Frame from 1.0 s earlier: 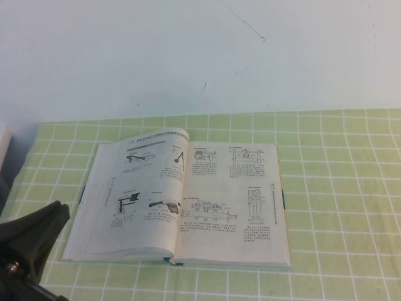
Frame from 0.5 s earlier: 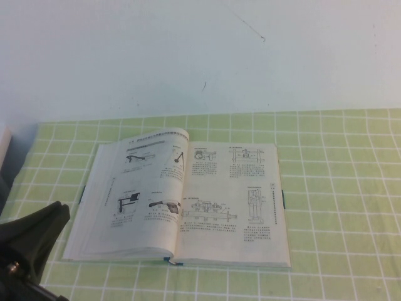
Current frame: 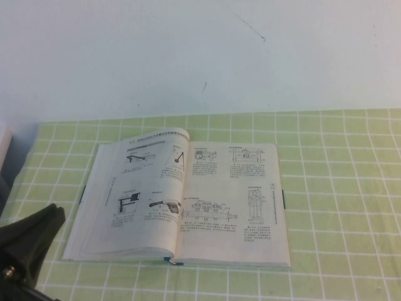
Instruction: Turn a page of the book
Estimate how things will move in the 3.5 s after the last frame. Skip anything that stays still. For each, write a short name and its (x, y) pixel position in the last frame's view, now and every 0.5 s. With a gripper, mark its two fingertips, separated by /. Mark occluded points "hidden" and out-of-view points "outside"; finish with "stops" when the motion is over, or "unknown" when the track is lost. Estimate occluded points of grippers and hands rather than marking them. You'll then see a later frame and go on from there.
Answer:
robot's left gripper: (54, 175)/(54, 175) outside (1, 282)/(1, 282) outside stops

